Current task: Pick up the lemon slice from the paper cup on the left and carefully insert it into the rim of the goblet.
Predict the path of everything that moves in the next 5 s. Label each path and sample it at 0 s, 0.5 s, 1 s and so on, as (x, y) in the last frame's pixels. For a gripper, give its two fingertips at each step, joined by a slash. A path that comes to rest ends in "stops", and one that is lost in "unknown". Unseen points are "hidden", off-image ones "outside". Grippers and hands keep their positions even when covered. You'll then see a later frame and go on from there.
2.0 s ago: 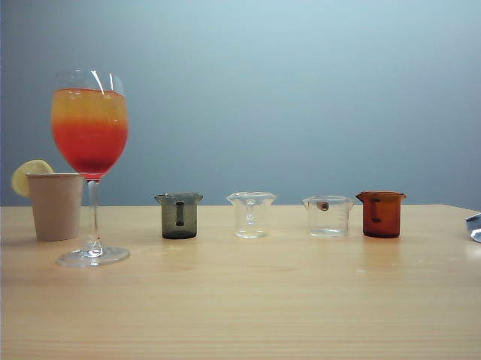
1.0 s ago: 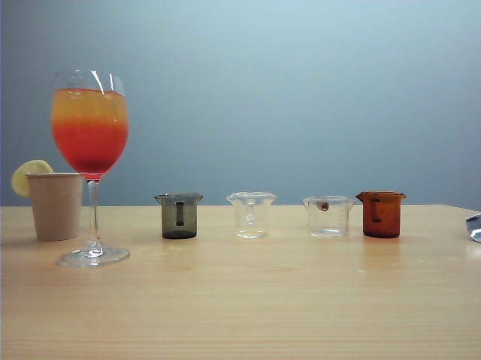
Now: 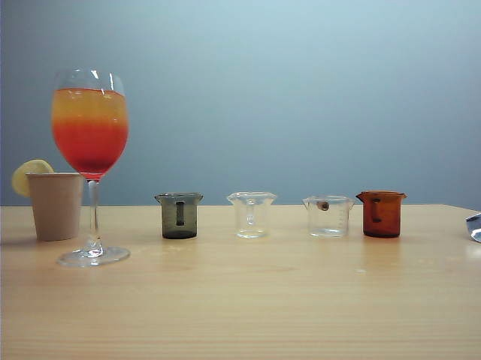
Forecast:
lemon slice: (33, 178) (33, 178) (33, 178) (33, 178) (33, 178) (33, 178) (33, 178) (33, 178) (33, 178) (32, 178) (35, 166)
robot's left gripper: outside outside outside outside/(1, 158) (7, 152)/(8, 151) outside/(21, 153) (12, 177)/(35, 168) (23, 168)/(38, 163) (25, 166)/(39, 160) (27, 173)/(39, 167) (36, 166)/(38, 165)

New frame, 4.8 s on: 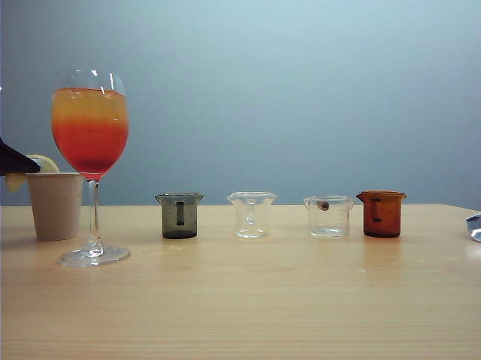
lemon slice: (32, 175) (40, 149) (43, 82) (49, 51) (54, 25) (56, 30) (57, 55) (56, 71) (54, 76) (54, 72) (60, 83)
robot's left gripper: (34, 168)/(36, 167) (40, 142)/(41, 141) (41, 72)/(42, 70) outside outside (57, 28)/(57, 24) (58, 45)/(58, 42) (57, 64)/(57, 60) (56, 69)/(56, 65) (56, 71)/(56, 59) (57, 74)/(56, 45)

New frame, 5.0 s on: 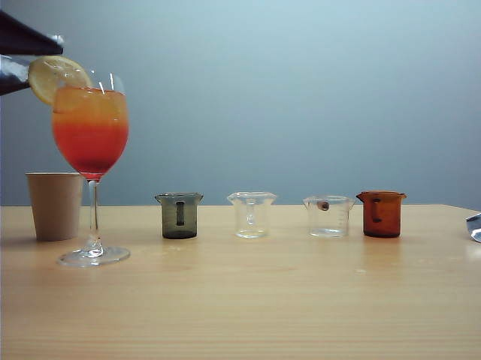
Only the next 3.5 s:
robot's left gripper: (57, 74)/(56, 45) (59, 33)/(58, 1) outside outside outside outside outside outside
robot's right gripper: outside outside outside outside (477, 23)/(477, 23) outside outside outside

